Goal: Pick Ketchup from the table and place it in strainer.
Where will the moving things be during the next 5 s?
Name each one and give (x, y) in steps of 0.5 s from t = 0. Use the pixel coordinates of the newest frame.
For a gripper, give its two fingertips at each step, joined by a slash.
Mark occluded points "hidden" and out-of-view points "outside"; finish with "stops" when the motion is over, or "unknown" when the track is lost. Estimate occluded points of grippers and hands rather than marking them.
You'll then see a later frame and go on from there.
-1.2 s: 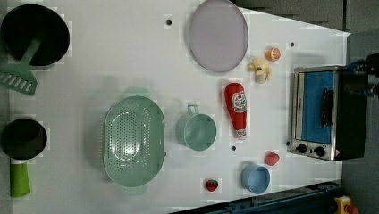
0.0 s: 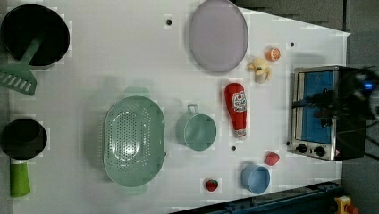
red ketchup bottle: (236, 108) (236, 108) (237, 108) (238, 107) (237, 106) (248, 106) (267, 106) (254, 113) (200, 136) (161, 145) (141, 144)
black robot gripper: (293, 105)/(314, 115) (263, 109)/(283, 112) (247, 110)/(265, 112) (233, 115)/(250, 115) (229, 114)/(245, 114) (241, 112)/(254, 114) (259, 115)/(271, 117) (244, 123)/(258, 126) (190, 145)/(206, 146) (149, 151)/(166, 151) (132, 150)/(149, 150)

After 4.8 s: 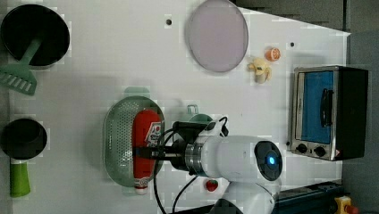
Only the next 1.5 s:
red ketchup bottle: (146, 148) (134, 138) stops
black robot gripper: (133, 152)/(150, 151) (132, 146)/(151, 147) (177, 128)/(200, 134) (253, 102)/(279, 119)

